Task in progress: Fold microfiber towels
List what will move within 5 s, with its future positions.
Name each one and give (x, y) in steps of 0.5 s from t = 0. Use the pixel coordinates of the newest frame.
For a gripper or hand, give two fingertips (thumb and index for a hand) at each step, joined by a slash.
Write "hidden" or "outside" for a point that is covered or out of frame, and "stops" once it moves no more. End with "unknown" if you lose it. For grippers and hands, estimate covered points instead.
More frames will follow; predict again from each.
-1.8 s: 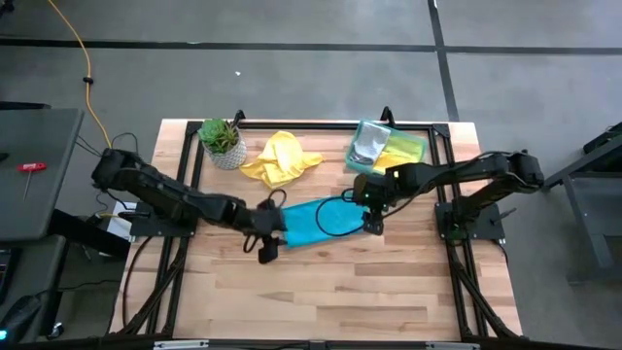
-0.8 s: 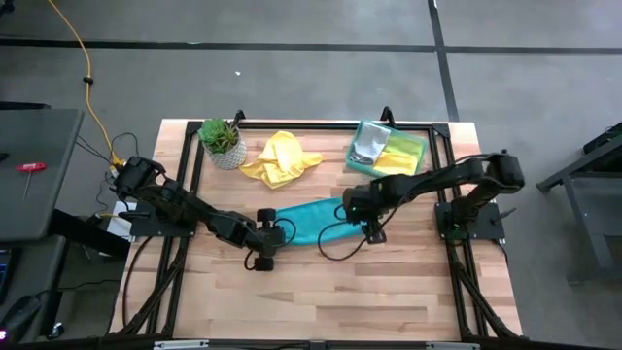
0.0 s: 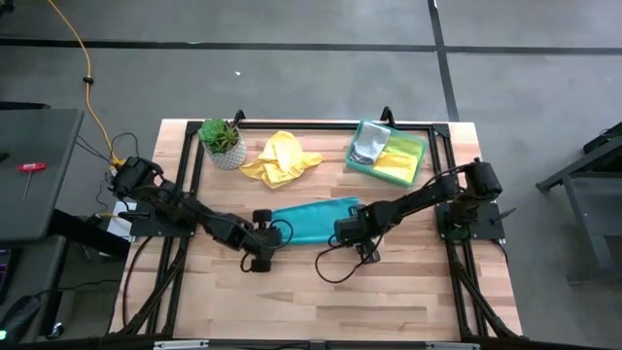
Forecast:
teal microfiber towel: (315, 222) (314, 225) (315, 229) (315, 230) (315, 230) (313, 231) (311, 232) (309, 232) (306, 236) stops
robot's left gripper: (273, 245)/(273, 245) (274, 250)/(274, 252) (278, 256)/(278, 265) (283, 256)/(283, 268) (286, 260)/(286, 271) (278, 262)/(278, 263) (274, 257)/(274, 257) (272, 260)/(272, 260) (272, 262)/(272, 262) (266, 265)/(266, 265) (266, 252)/(266, 252)
robot's right gripper: (359, 246)/(356, 233) (357, 243)/(355, 235) (356, 244)/(355, 236) (356, 244)/(355, 236) (357, 244)/(355, 236) (352, 244)/(353, 236) (345, 251)/(347, 243) (355, 247)/(354, 238) (356, 243)/(356, 239) (354, 251)/(354, 251) (346, 231)/(346, 231)

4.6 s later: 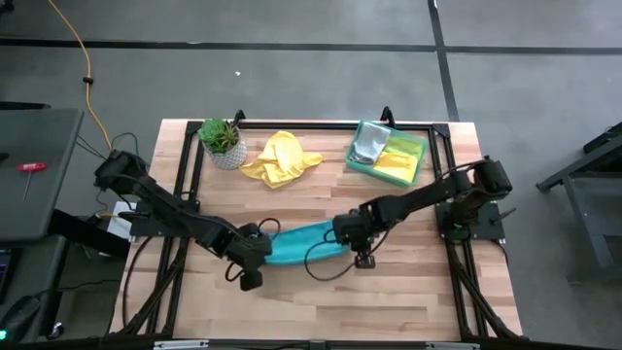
robot's left gripper: (265, 263)/(265, 263) (264, 249)/(264, 249) (265, 240)/(265, 240) (257, 236)/(259, 238) (250, 229)/(257, 237) (255, 222)/(261, 234) (266, 226)/(271, 239) (267, 233)/(272, 242) (261, 233)/(261, 234) stops
robot's right gripper: (353, 249)/(353, 249) (346, 227)/(346, 227) (344, 221)/(344, 221) (343, 219)/(343, 219) (344, 219)/(344, 219) (339, 217)/(340, 215) (353, 215)/(358, 206) (346, 223)/(353, 220) (338, 225)/(346, 223) (333, 225)/(341, 223) (337, 228)/(338, 227)

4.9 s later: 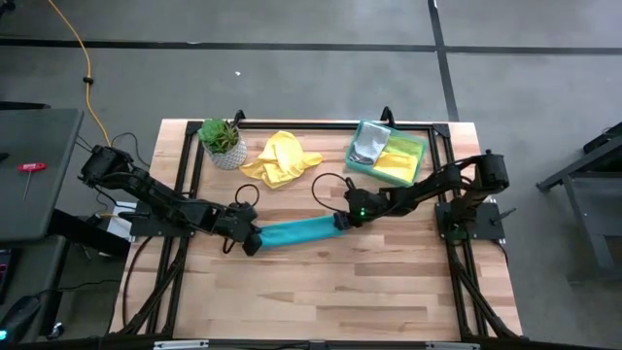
teal microfiber towel: (300, 231) (324, 226) (336, 220) (325, 221) (316, 223) stops
robot's left gripper: (259, 231)/(259, 231) (268, 223)/(268, 223) (281, 228)/(281, 228) (295, 231)/(295, 231) (295, 231)/(295, 231) (296, 231)/(296, 231) (297, 230)/(297, 230) (292, 233)/(292, 233) (301, 220)/(301, 220) (316, 226)/(316, 226) (301, 227)/(301, 227)
robot's right gripper: (335, 228)/(339, 228) (364, 217)/(364, 217) (375, 210)/(375, 210) (362, 215)/(362, 215) (330, 219)/(330, 219) (311, 223)/(311, 223) (305, 222)/(310, 221) (319, 212)/(327, 204) (341, 223)/(345, 216) (334, 224)/(334, 223) (333, 224)/(333, 224)

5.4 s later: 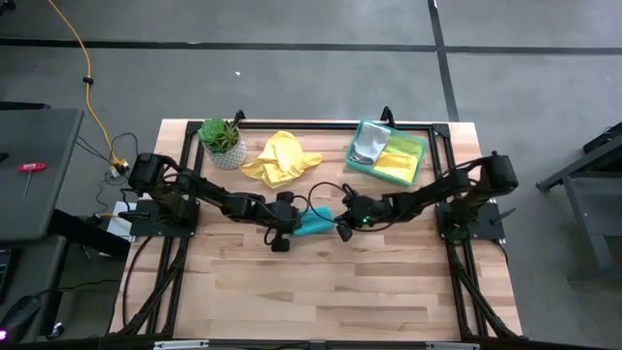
teal microfiber towel: (312, 222) (310, 221) (309, 221) (309, 221) (318, 215) (338, 195) (358, 176) (362, 159) (365, 150) stops
human hand: outside outside outside outside outside outside outside outside outside (399, 348)/(412, 337) (406, 342)/(427, 321)
robot's left gripper: (300, 226)/(300, 226) (296, 222)/(296, 222) (281, 221)/(281, 221) (282, 225)/(282, 225) (289, 225)/(289, 225) (285, 221)/(285, 221) (269, 185)/(269, 185) stops
robot's right gripper: (334, 220)/(334, 220) (339, 205)/(342, 203) (328, 217)/(337, 215) (323, 220)/(333, 219) (318, 228)/(327, 226) (324, 223)/(325, 223) (364, 179)/(364, 179) (371, 145)/(371, 145) (376, 140)/(376, 140) (372, 136)/(372, 136) (380, 124)/(385, 114)

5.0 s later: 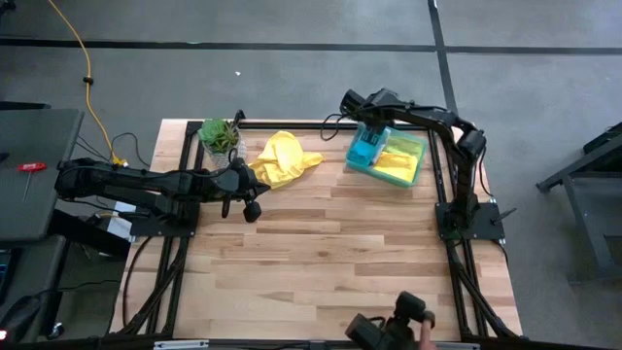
yellow microfiber towel: (281, 160) (281, 160) (281, 160) (281, 160) (281, 160) (281, 160) (287, 174) (287, 221) (283, 233) stops
human hand: (406, 342)/(427, 321) (404, 348)/(419, 337) outside outside outside outside outside outside outside outside outside
robot's left gripper: (270, 188)/(270, 188) (271, 187)/(271, 187) (272, 165)/(274, 168) (256, 162)/(261, 171) (254, 155)/(258, 164) (255, 158)/(257, 162) (271, 170)/(271, 170) (268, 241)/(268, 241) (249, 257)/(249, 257) stops
robot's right gripper: (380, 124)/(385, 114) (361, 127)/(371, 118) (354, 162)/(362, 156) (355, 175)/(363, 170) (355, 175)/(363, 170) (355, 175)/(363, 171) (353, 175)/(360, 170) (350, 181)/(356, 176) (337, 206)/(344, 201) (310, 199)/(320, 194) (304, 203)/(314, 200)

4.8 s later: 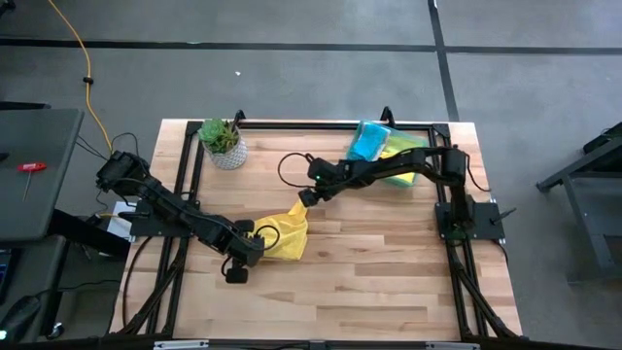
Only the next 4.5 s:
yellow microfiber towel: (281, 233) (283, 233) (283, 223) (283, 213) (288, 210) (293, 207) (295, 206) (300, 210) stops
robot's left gripper: (251, 258)/(251, 258) (256, 258)/(256, 258) (256, 257)/(256, 257) (251, 240)/(251, 240) (271, 206)/(271, 208) (276, 200)/(277, 203) (292, 182)/(293, 193) (301, 186)/(299, 200) stops
robot's right gripper: (304, 202)/(314, 198) (303, 202)/(311, 199) (304, 200)/(308, 199) (313, 177)/(313, 177) (321, 177)/(321, 177) (321, 180)/(321, 180) (325, 181)/(325, 181) (331, 193)/(331, 193) stops

